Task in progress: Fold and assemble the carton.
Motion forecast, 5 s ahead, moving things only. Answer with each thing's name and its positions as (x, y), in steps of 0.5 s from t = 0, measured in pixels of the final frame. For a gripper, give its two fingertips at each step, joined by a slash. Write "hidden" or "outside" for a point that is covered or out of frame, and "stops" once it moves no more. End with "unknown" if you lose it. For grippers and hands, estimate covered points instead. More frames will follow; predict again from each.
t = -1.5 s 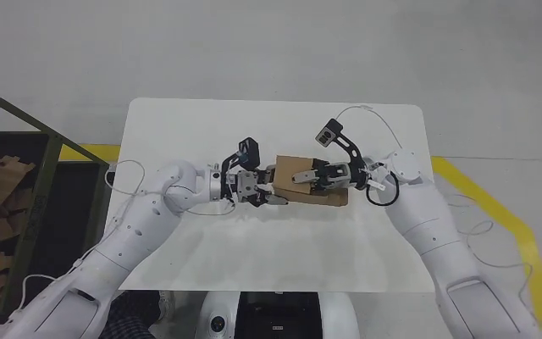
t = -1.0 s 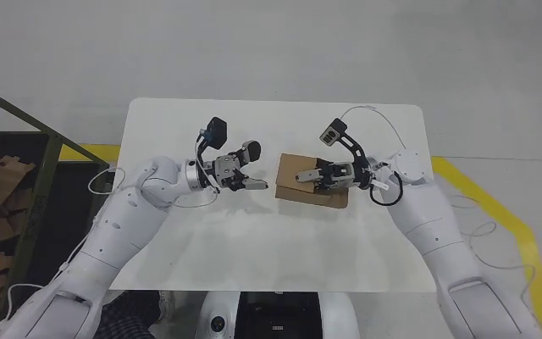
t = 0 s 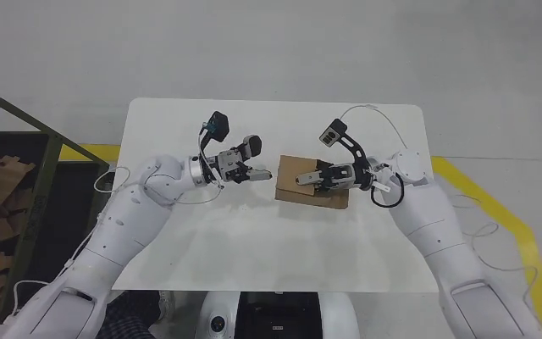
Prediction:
brown cardboard carton: (308, 182) (306, 185) (303, 188) (303, 189) (305, 192) (299, 182) (292, 168) (284, 155) (288, 160) (290, 165) (291, 169)
robot's left gripper: (261, 142)/(271, 177) (274, 151)/(278, 205) (277, 151)/(282, 205) (281, 157)/(284, 209) (284, 167)/(287, 201) (279, 161)/(282, 194) (261, 138)/(270, 168) (258, 132)/(268, 162) (266, 140)/(275, 171) (267, 144)/(275, 175) (269, 148)/(277, 180)
robot's right gripper: (296, 181)/(296, 181) (295, 178)/(295, 178) (288, 186)/(288, 186) (284, 190)/(284, 190) (284, 190)/(284, 190) (297, 172)/(288, 184) (317, 160)/(314, 163) (303, 166)/(303, 166) (291, 165)/(291, 165) (320, 138)/(320, 138) (301, 147)/(301, 147)

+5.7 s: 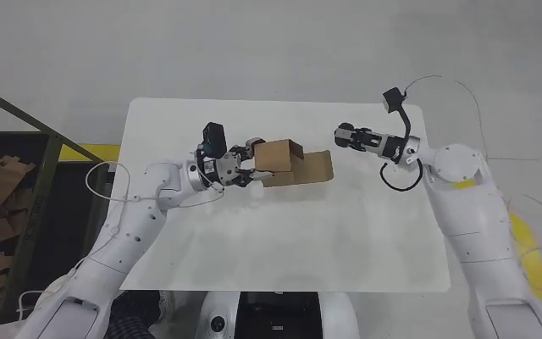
brown cardboard carton: (289, 164) (291, 164) (295, 164) (299, 165) (304, 171) (304, 175) (302, 178) (303, 175) (301, 173) (296, 174) (294, 171)
robot's left gripper: (266, 143)/(274, 174) (266, 140)/(274, 172) (272, 145)/(279, 179) (276, 152)/(282, 185) (279, 157)/(283, 187) (281, 162)/(285, 192) (278, 159)/(282, 188) (277, 157)/(281, 184) stops
robot's right gripper: (334, 132)/(334, 132) (318, 160)/(318, 160) (310, 163)/(309, 163) (308, 158)/(308, 158) (312, 148)/(312, 148) (305, 152)/(305, 152) (306, 156)/(306, 156) (321, 142)/(321, 142) (320, 162)/(320, 162) (317, 157)/(317, 157) (317, 158)/(317, 158)

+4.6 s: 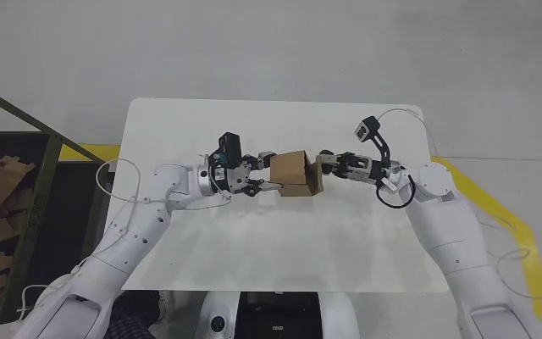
brown cardboard carton: (296, 174) (293, 171) (292, 170) (293, 170) (295, 167) (295, 167) (293, 168) (292, 169) (292, 171) (292, 169) (292, 159)
robot's left gripper: (278, 157)/(283, 184) (276, 155)/(282, 181) (274, 154)/(281, 180) (275, 154)/(281, 179) (274, 151)/(280, 176) (274, 149)/(280, 171) (275, 150)/(281, 171) (276, 152)/(281, 174) (277, 153)/(282, 175) (278, 155)/(283, 177) (275, 151)/(280, 166)
robot's right gripper: (316, 158)/(316, 158) (317, 159)/(317, 159) (312, 165)/(311, 167) (317, 157)/(316, 160) (324, 154)/(323, 157) (321, 163)/(320, 166) (317, 164)/(315, 168) (312, 161)/(312, 163) (310, 162)/(310, 163) (306, 161)/(306, 162) (309, 165)/(308, 167)

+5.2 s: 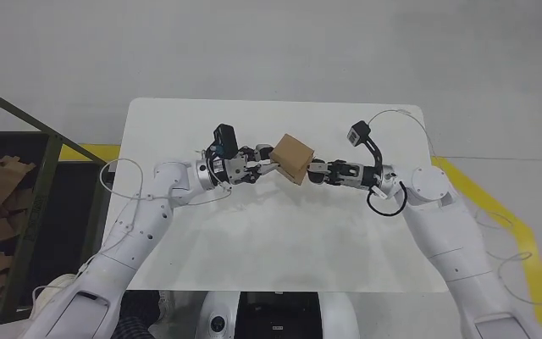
brown cardboard carton: (292, 158) (291, 162) (289, 172) (287, 174) (284, 177) (282, 179) stops
robot's left gripper: (275, 150)/(280, 165) (276, 156)/(281, 170) (276, 166)/(280, 180) (269, 174)/(275, 196) (254, 152)/(264, 182) (262, 156)/(272, 171) (263, 163)/(268, 169) (261, 165)/(267, 171) (261, 165)/(267, 171) (263, 170)/(268, 175) (267, 175)/(272, 180)
robot's right gripper: (308, 166)/(307, 169) (304, 169)/(304, 171) (301, 177)/(301, 180) (298, 182)/(299, 184) (303, 181)/(304, 184) (300, 185)/(302, 188) (293, 191)/(295, 194) (292, 193)/(294, 196) (289, 201)/(291, 204) (288, 200)/(290, 202) (288, 195)/(290, 197)

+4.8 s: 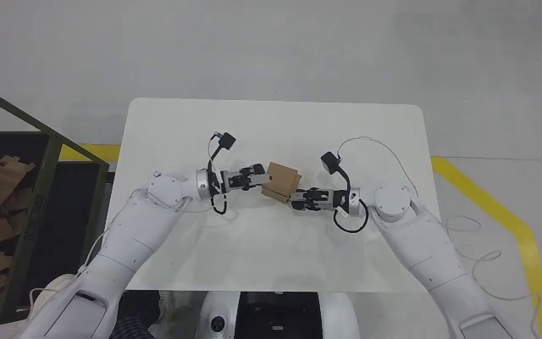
robot's left gripper: (265, 173)/(271, 178) (265, 173)/(272, 179) (266, 173)/(272, 179) (254, 157)/(264, 170) (254, 165)/(262, 172) (259, 174)/(259, 174) (265, 172)/(265, 173) (269, 175)/(269, 176) (270, 178)/(271, 178) (271, 181)/(271, 181) (260, 165)/(260, 166)
robot's right gripper: (289, 196)/(290, 198) (290, 192)/(291, 194) (291, 192)/(292, 193) (292, 191)/(293, 192) (293, 191)/(294, 192) (293, 191)/(293, 192) (293, 190)/(293, 191) (292, 187)/(293, 188) (294, 184)/(294, 184) (295, 179)/(296, 179) (297, 179)/(298, 179)

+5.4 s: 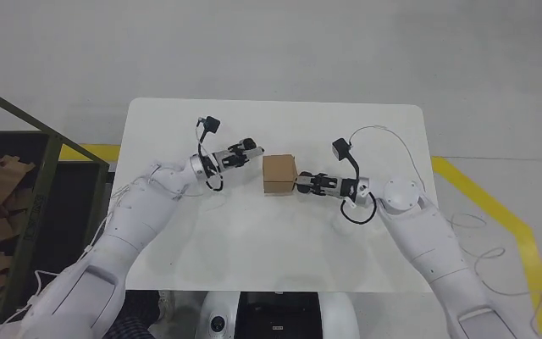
brown cardboard carton: (279, 174) (281, 168) (280, 162) (278, 161) (279, 160) (278, 159) (282, 164) (286, 168) (287, 172) stops
robot's left gripper: (255, 145)/(263, 150) (252, 160)/(259, 148) (262, 171)/(269, 157) (268, 170)/(272, 156) (270, 166)/(274, 158) (271, 168)/(277, 163) (272, 168)/(278, 164) (272, 170)/(279, 169) (265, 166)/(274, 166) (264, 163)/(274, 162) (283, 140)/(295, 135)
robot's right gripper: (296, 180)/(296, 180) (298, 174)/(298, 174) (296, 171)/(296, 171) (295, 170)/(295, 171) (296, 169)/(296, 169) (294, 165)/(295, 166) (295, 166)/(295, 166) (295, 170)/(295, 171) (300, 175)/(301, 177) (304, 175)/(305, 177) (297, 200)/(297, 200)

